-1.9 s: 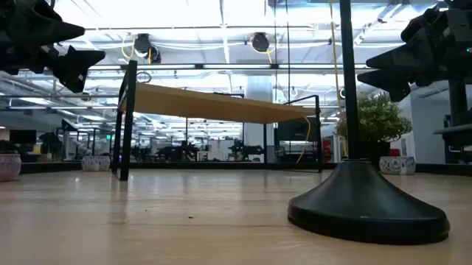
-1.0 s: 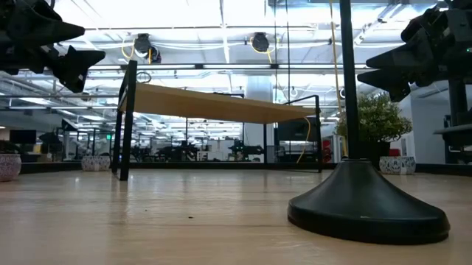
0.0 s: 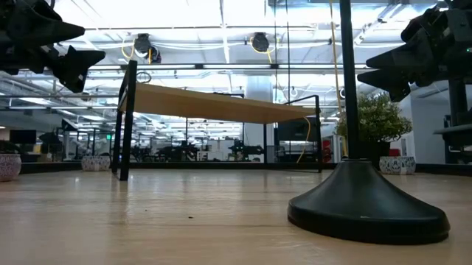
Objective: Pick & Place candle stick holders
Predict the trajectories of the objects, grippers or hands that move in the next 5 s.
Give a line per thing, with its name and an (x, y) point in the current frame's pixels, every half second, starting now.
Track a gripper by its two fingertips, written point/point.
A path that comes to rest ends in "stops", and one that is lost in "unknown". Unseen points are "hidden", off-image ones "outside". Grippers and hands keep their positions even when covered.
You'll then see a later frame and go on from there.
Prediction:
robot's left gripper: (104, 54)/(84, 33) (106, 44)/(88, 20) (104, 13)/outside outside outside (104, 41)/(119, 37) (95, 67)/(112, 68) (103, 72)/(121, 72) (108, 96)/(132, 98) (96, 109)/(125, 115) (94, 120)/(123, 129)

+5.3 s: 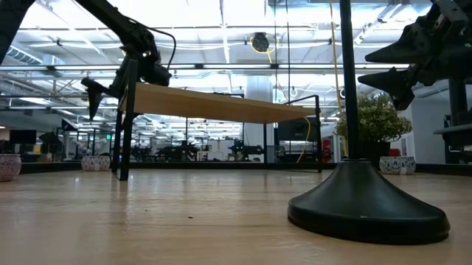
white speckled candle holder: (96, 163) (96, 163) (96, 163) (96, 163) (96, 163) (96, 163) (97, 163) (100, 163) (102, 163) (105, 163) (108, 163)
robot's left gripper: (89, 118)/(116, 131) (85, 120)/(112, 132) (77, 143)/(105, 154) (83, 150)/(112, 159) (82, 151)/(111, 159) (81, 154)/(111, 162) (82, 158)/(112, 166) (86, 160)/(116, 166) (88, 161)/(118, 167) (91, 161)/(116, 166) (99, 163)/(124, 166)

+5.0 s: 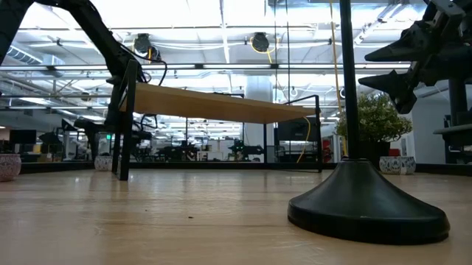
white speckled candle holder: (108, 163) (115, 163) stops
robot's left gripper: (99, 163)/(124, 166) (103, 164)/(130, 166) (102, 166)/(127, 169) (102, 166)/(126, 168) (102, 166)/(126, 168) (103, 165)/(126, 168) (108, 156)/(123, 157) (105, 157)/(129, 158) (108, 157)/(138, 158) (100, 167)/(131, 168) (103, 167)/(133, 168)

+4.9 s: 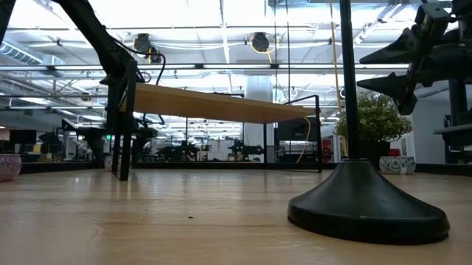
white speckled candle holder: (118, 163) (118, 162) (117, 161) (123, 136) (142, 79) (152, 50) (153, 61) (153, 85) (153, 87) (154, 91) (153, 91)
robot's left gripper: (102, 167)/(132, 168) (106, 167)/(130, 168) (104, 166)/(127, 168) (115, 147)/(137, 145) (138, 83)/(158, 78) (145, 55)/(165, 47) (147, 71)/(169, 68) (144, 91)/(164, 93) (144, 92)/(164, 94) (142, 93)/(165, 95) (143, 90)/(163, 92)

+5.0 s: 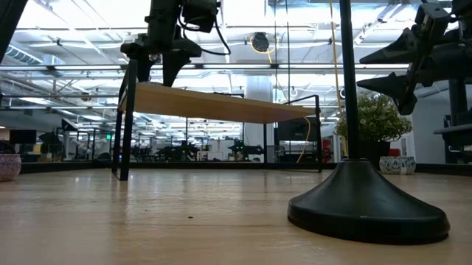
robot's left gripper: (143, 90)/(163, 92) (142, 86)/(162, 87) (139, 77)/(160, 75) (126, 43)/(147, 34) (99, 29)/(118, 22) (8, 57)/(32, 59) outside/(3, 98) outside outside/(14, 126) outside/(26, 136) outside/(25, 148)
robot's right gripper: (359, 65)/(357, 85) (359, 64)/(357, 84) (359, 64)/(357, 85) (359, 65)/(357, 85) (359, 65)/(357, 85) (359, 65)/(357, 85) (359, 65)/(357, 85) (360, 67)/(357, 84) (358, 76)/(356, 87) stops

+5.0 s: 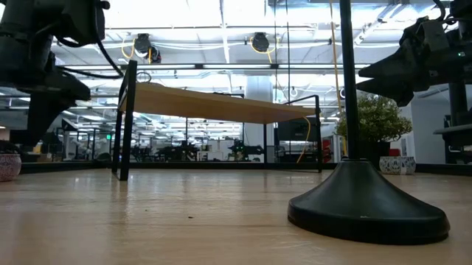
pink patterned candle holder: (3, 167) (0, 167) (0, 167) (8, 167) (21, 167) (19, 167) (31, 134) (45, 92) (60, 50) (116, 41) (161, 33)
robot's left gripper: outside/(25, 148) outside outside/(5, 178) outside/(24, 176) outside/(54, 173) outside/(41, 180) outside/(44, 180) (11, 159)/(56, 161) (45, 67)/(83, 62) (94, 37)/(127, 27) (157, 59)/(182, 51)

